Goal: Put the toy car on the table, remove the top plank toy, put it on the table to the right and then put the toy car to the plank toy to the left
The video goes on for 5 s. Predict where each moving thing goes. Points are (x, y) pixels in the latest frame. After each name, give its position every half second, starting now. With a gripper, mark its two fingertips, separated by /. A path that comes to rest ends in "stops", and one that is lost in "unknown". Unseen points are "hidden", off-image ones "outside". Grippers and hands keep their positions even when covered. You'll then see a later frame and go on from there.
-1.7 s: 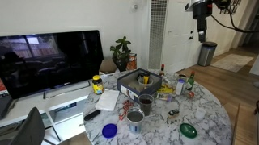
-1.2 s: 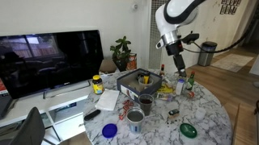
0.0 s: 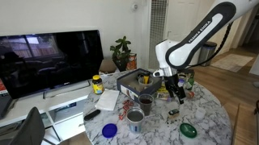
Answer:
dark green toy car: (174, 112) (174, 112) (174, 112) (174, 112) (174, 112) (174, 112) (172, 110) (170, 104) (167, 100) (165, 102) (163, 103)
gripper: (173, 97)/(182, 103) (172, 104)/(183, 111) (171, 104)/(182, 111) (171, 105)/(182, 112) (169, 107)/(179, 114) (170, 110)/(176, 115) (171, 110)/(174, 113) (168, 103)/(171, 106) (165, 100)/(167, 102) (162, 103)/(164, 105) (160, 98)/(164, 105)

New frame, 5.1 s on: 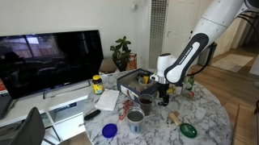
wooden toy plank: (175, 119) (175, 119) (175, 119) (175, 119) (175, 119) (175, 119) (175, 120) (179, 112) (186, 103) (183, 104) (180, 106)
gripper: (161, 98)/(165, 106) (168, 106)/(170, 113) (174, 110)/(174, 116) (177, 112)/(175, 118) (179, 115)/(175, 120) (179, 118)/(175, 122) (178, 119)/(175, 121) (181, 112)/(179, 114) (188, 101)/(188, 104) (184, 101)/(185, 104) (181, 104)/(182, 106)

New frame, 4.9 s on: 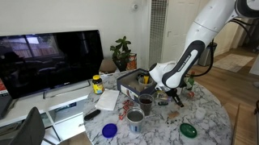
dark green toy car: (163, 104) (163, 104) (163, 104) (163, 104) (163, 103) (163, 103) (165, 104) (170, 109) (172, 111) stops
gripper: (181, 103)/(182, 106) (176, 99)/(180, 105) (167, 94)/(171, 102) (163, 97)/(168, 105) (163, 100)/(166, 105) (163, 101)/(165, 104) (165, 101)/(167, 104) (171, 108)/(173, 111) (174, 110)/(177, 112) stops

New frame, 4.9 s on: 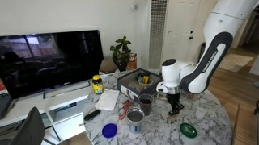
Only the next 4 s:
gripper: (174, 110)/(177, 113) (174, 110)/(177, 113) (174, 110)/(177, 113) (174, 110)/(176, 113) (174, 110)/(177, 113) (172, 107)/(179, 115) (171, 99)/(177, 108) (170, 85)/(170, 92) (174, 79)/(172, 84)

